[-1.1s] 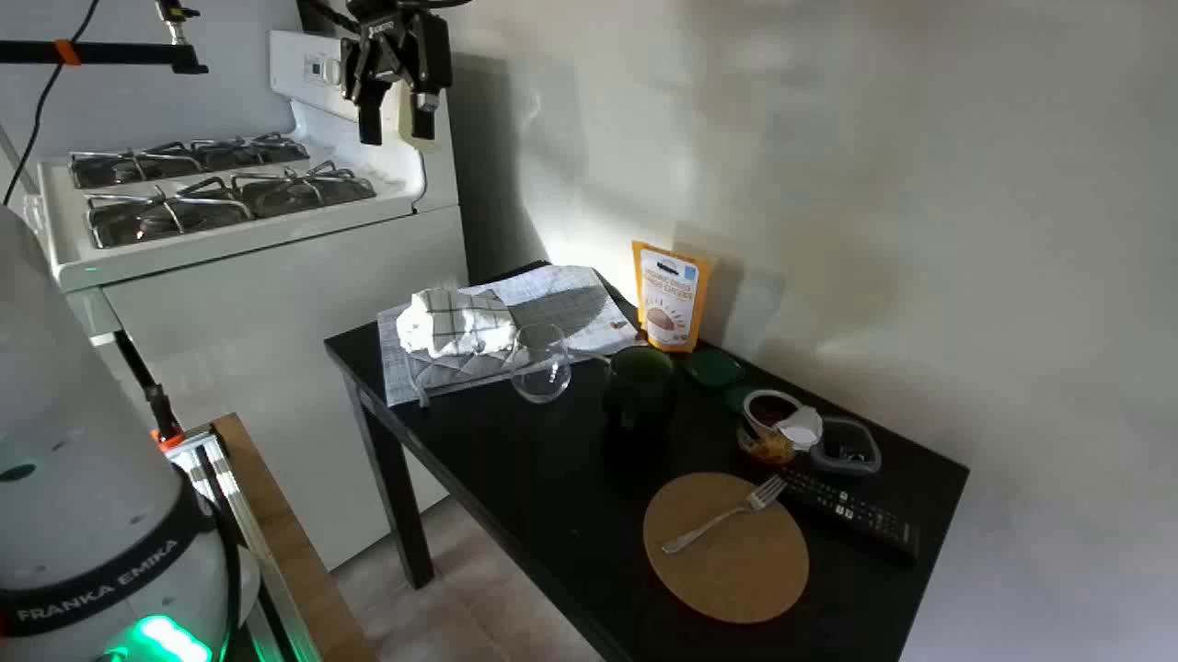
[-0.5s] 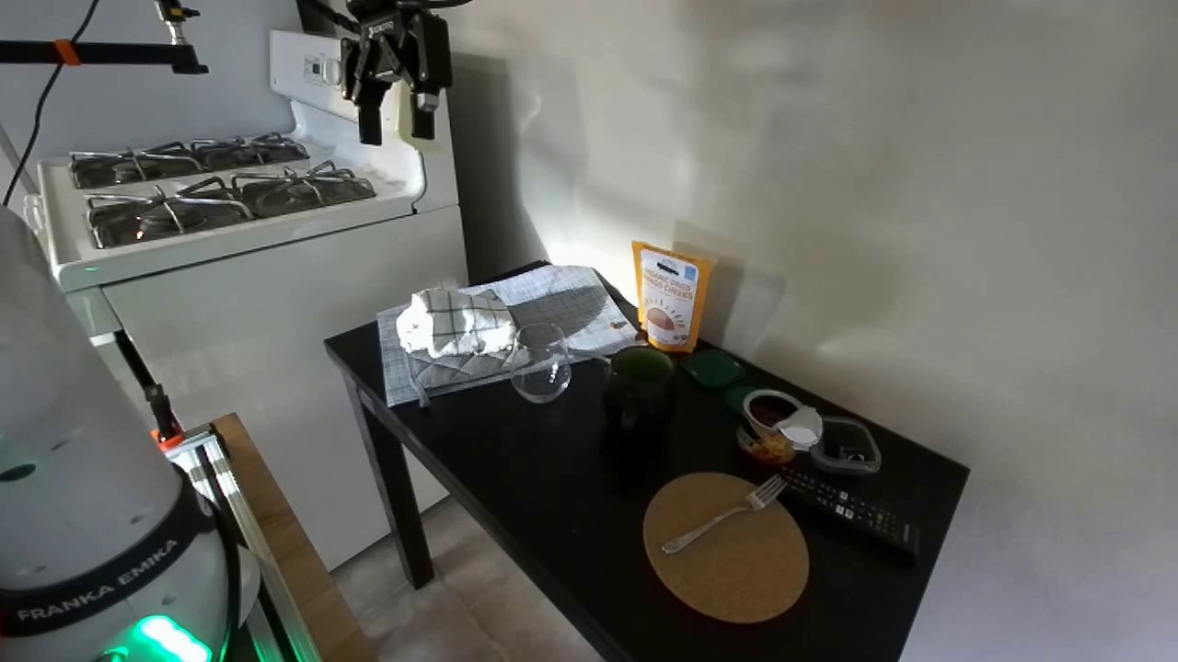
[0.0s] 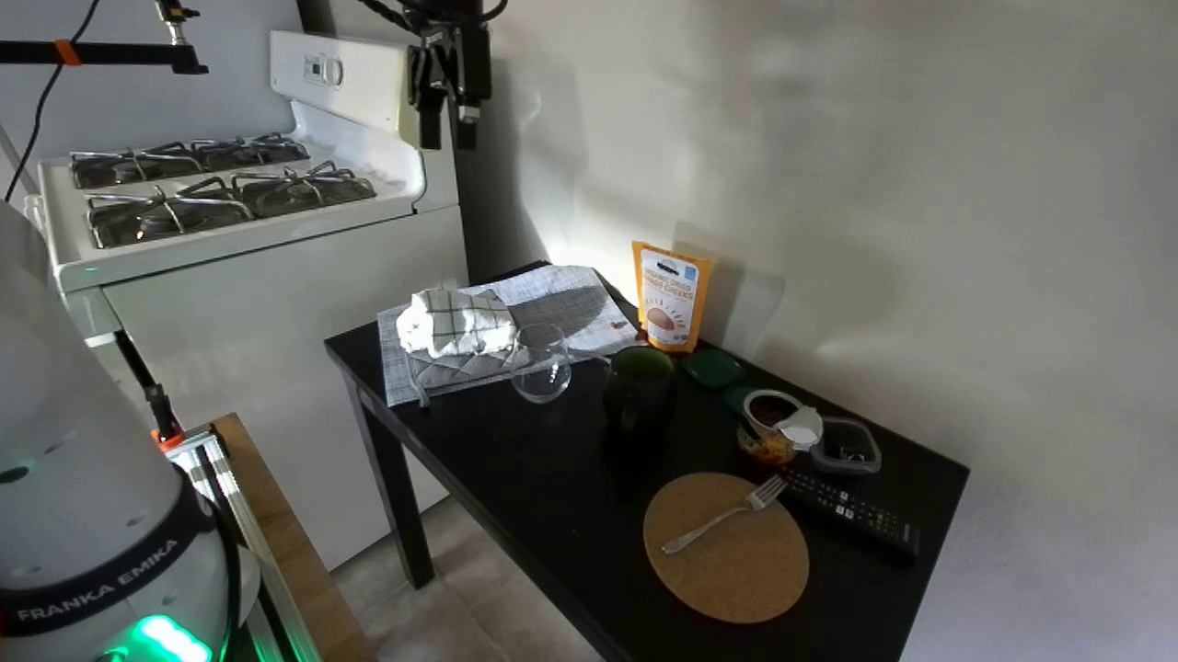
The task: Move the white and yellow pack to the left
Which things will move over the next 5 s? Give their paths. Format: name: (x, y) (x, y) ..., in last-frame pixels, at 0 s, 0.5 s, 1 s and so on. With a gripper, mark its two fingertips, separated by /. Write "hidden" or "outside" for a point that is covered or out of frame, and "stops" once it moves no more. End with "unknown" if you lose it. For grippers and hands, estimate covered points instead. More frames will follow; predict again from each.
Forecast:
white and yellow pack: (672, 296) (672, 296) (672, 296) (672, 296) (672, 296) (672, 296) (672, 296) (672, 296) (673, 296) (662, 292) (627, 281)
gripper: (466, 149)/(432, 150) (579, 153)/(555, 136) (604, 154)/(583, 132) (628, 161)/(621, 126) (662, 197)/(665, 152) (659, 243)/(665, 203) (665, 265)/(670, 237) (674, 275)/(679, 249) (681, 268)/(686, 242) (688, 271)/(689, 267) (656, 253)/(656, 252)

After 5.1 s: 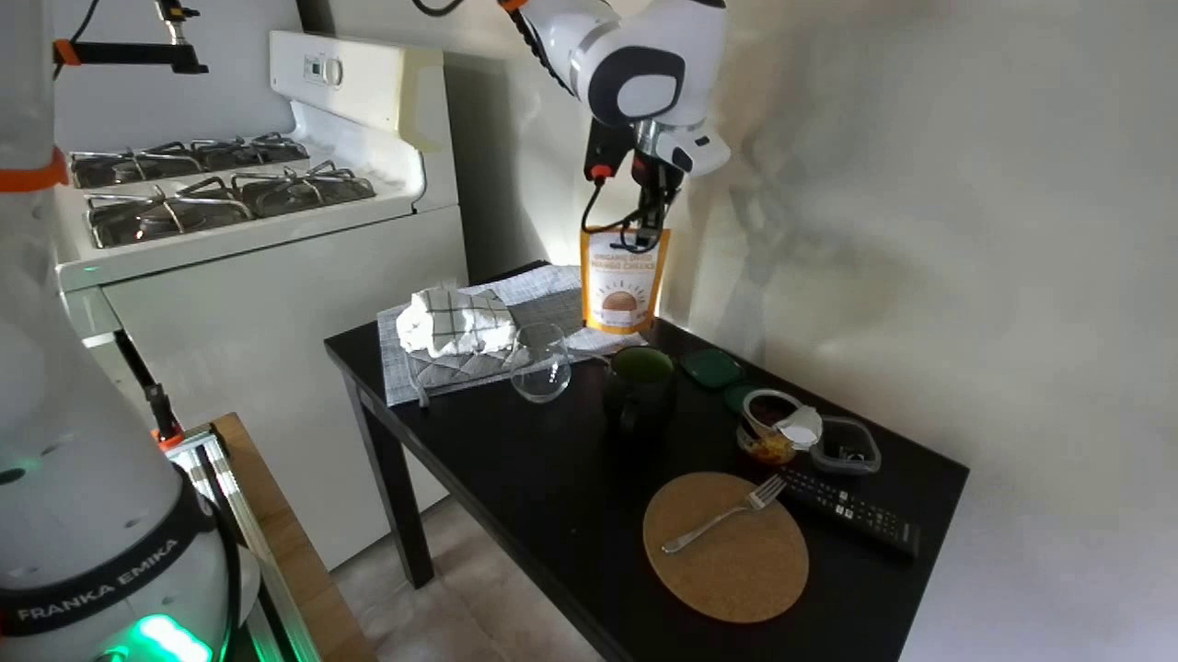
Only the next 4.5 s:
white and yellow pack: (622, 279) (552, 234) (499, 208) (502, 206) (499, 221) (495, 240) (484, 236) (481, 234) (482, 240) (490, 251)
gripper: (643, 245)/(643, 244) (559, 172)/(559, 171) (519, 166)/(518, 165) (520, 162)/(520, 161) (516, 186)/(515, 186) (509, 206)/(509, 206) (499, 200)/(498, 199) (495, 198)/(494, 198) (493, 202)/(493, 201) (494, 211)/(493, 206)

